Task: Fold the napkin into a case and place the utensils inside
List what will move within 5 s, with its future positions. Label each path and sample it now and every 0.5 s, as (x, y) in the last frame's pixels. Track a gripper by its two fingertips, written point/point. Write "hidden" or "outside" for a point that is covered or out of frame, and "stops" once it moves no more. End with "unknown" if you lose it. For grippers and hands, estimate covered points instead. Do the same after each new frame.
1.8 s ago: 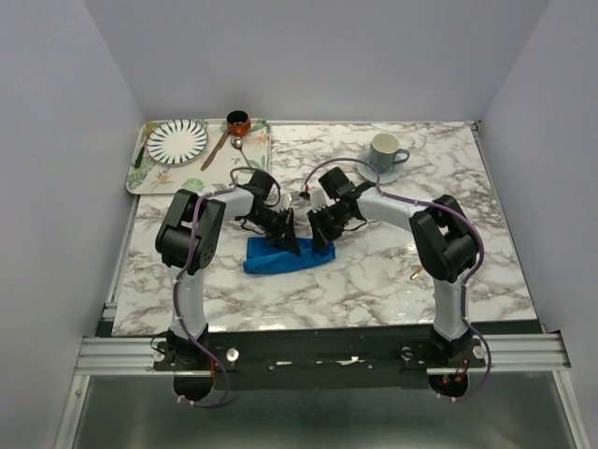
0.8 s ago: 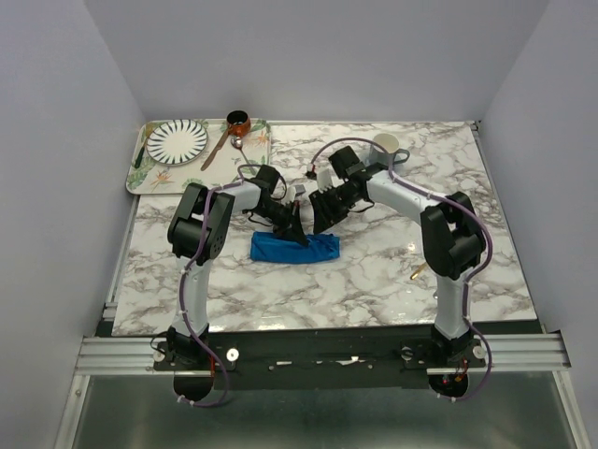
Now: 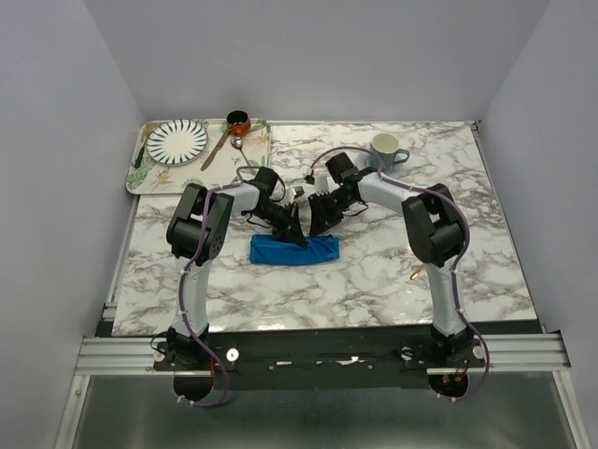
blue cloth napkin: (294, 250) (290, 257) (289, 259) (290, 260) (292, 263) (293, 264) (293, 263) (294, 261) stops
robot's left gripper: (307, 247)/(307, 247) (302, 258)/(302, 258) (302, 259)/(302, 259) (304, 258)/(304, 258) (307, 258)/(307, 258) (306, 258)/(306, 258) (305, 256)/(305, 256) stops
robot's right gripper: (310, 237)/(313, 236) (310, 250)/(312, 250) (306, 247)/(308, 246) (305, 250)/(306, 250) (305, 248)/(305, 248) (304, 248)/(306, 248) (308, 247)/(314, 246) (314, 250)/(320, 246) (314, 252)/(320, 247) stops

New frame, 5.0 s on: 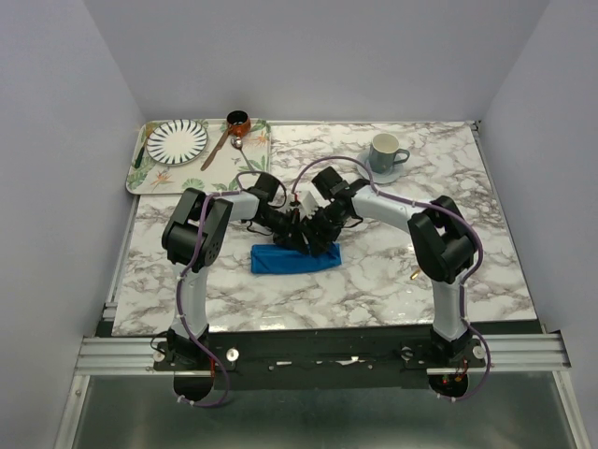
robot's left gripper: (308, 252)/(308, 252) (300, 251)/(304, 250) (294, 254)/(295, 254) (296, 249)/(296, 249) (297, 248)/(297, 248) (298, 250)/(298, 250) (299, 252)/(299, 252) stops
robot's right gripper: (314, 255)/(320, 245) (316, 253)/(321, 245) (316, 253)/(321, 245) (315, 253)/(319, 246) (314, 254)/(318, 246) (318, 231)/(324, 223) (338, 254)/(344, 250) (337, 252)/(343, 251) (334, 250)/(334, 250) (336, 261)/(336, 261) (346, 251)/(348, 251)

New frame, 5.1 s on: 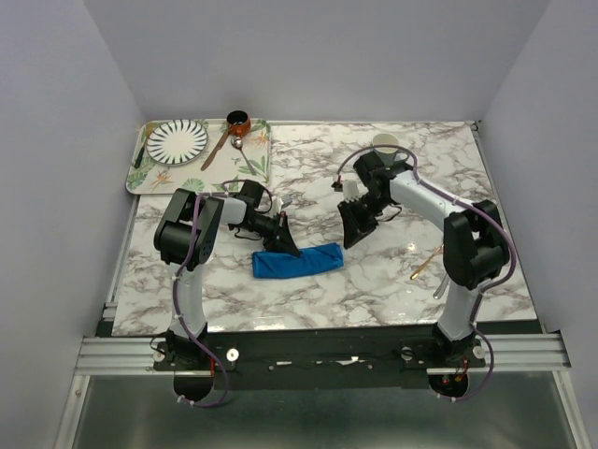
robot's left gripper: (299, 255)/(299, 255) (299, 255)/(299, 255) (300, 254)/(300, 254) (301, 247)/(301, 247) (301, 247)/(301, 247) (301, 247)/(301, 247) (295, 242)/(299, 241) (283, 236)/(286, 235) (289, 256)/(291, 254) (289, 256)/(290, 255) (289, 251)/(290, 250)
robot's right gripper: (345, 247)/(348, 246) (331, 246)/(334, 246) (331, 255)/(333, 255) (331, 238)/(333, 237) (313, 244)/(316, 242) (309, 254)/(310, 254) (310, 254)/(310, 254) (307, 253)/(307, 253) (307, 252)/(307, 252) (308, 241)/(310, 242) (317, 256)/(319, 257)

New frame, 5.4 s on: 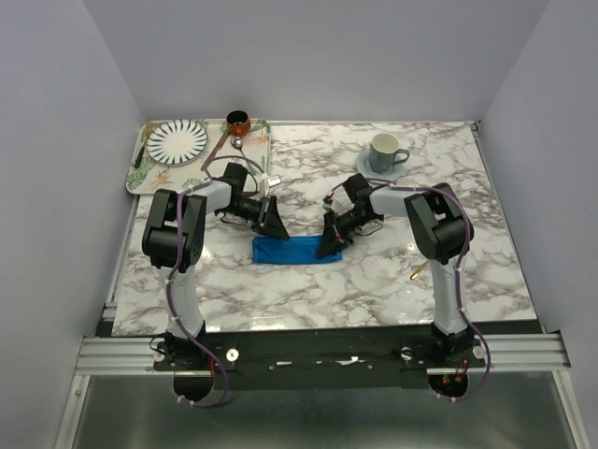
blue cloth napkin: (297, 250) (297, 251) (297, 250) (298, 249) (298, 249) (298, 249) (298, 249) (298, 245) (300, 226) (298, 227) (295, 233)
robot's left gripper: (288, 238)/(290, 237) (284, 259)/(285, 258) (277, 238)/(281, 239) (268, 217)/(275, 221) (257, 216)/(264, 219) (252, 214)/(259, 217) (249, 213)/(256, 215) (246, 209)/(253, 211) (245, 208)/(252, 209) (241, 207)/(248, 208) (238, 215)/(246, 216)
robot's right gripper: (318, 256)/(319, 256) (318, 255)/(320, 256) (318, 250)/(321, 251) (307, 219)/(317, 211) (310, 238)/(315, 225) (307, 244)/(309, 234) (308, 244)/(309, 236) (309, 242)/(309, 242) (312, 220)/(312, 220) (314, 212)/(314, 212) (306, 246)/(308, 225)

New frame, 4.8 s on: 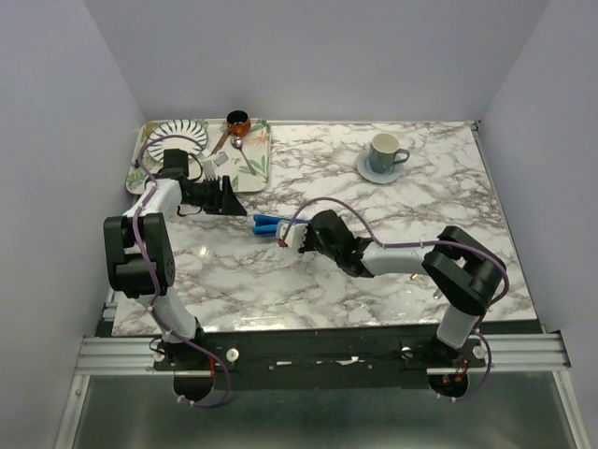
blue cloth napkin: (296, 227) (294, 231) (295, 229) (295, 228) (295, 228) (294, 234) (291, 237) (287, 239) (286, 242) (284, 244) (283, 247)
robot's left gripper: (238, 212)/(246, 212) (240, 211)/(247, 212) (269, 186)/(276, 188) (259, 197)/(266, 198) (254, 201)/(260, 202) (255, 210)/(260, 217) (296, 270)/(295, 281) (297, 277)/(294, 287) (297, 281)/(297, 281) (302, 262)/(302, 262) (303, 249)/(303, 249)
robot's right gripper: (308, 224)/(309, 223) (308, 255)/(312, 230) (317, 178)/(332, 163) (321, 208)/(330, 200) (306, 211)/(313, 205) (304, 216)/(308, 211) (300, 233)/(303, 230) (300, 237)/(303, 234) (299, 243)/(302, 240) (303, 235)/(309, 230) (325, 240)/(330, 237)

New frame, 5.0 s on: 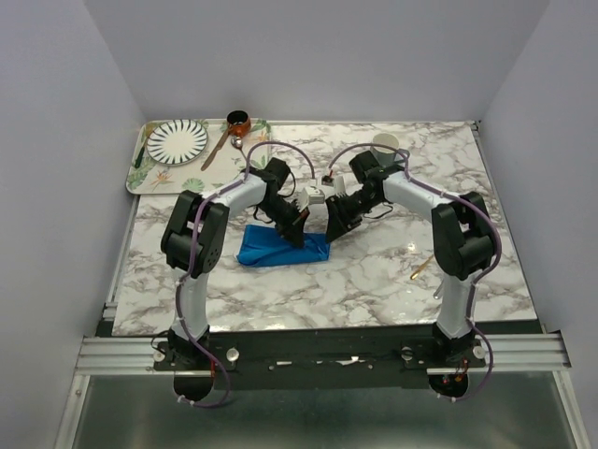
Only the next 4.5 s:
robot's left gripper: (304, 247)/(304, 247) (303, 244)/(303, 244) (302, 242)/(302, 242) (299, 239)/(299, 239) (298, 239)/(298, 239) (295, 237)/(296, 236) (254, 219)/(262, 230) (251, 229)/(258, 247) (268, 239)/(272, 253) (272, 248)/(272, 248)
robot's right gripper: (325, 242)/(330, 239) (317, 243)/(322, 239) (310, 242)/(315, 236) (309, 239)/(313, 235) (304, 236)/(309, 230) (305, 239)/(305, 239) (307, 237)/(307, 237) stops

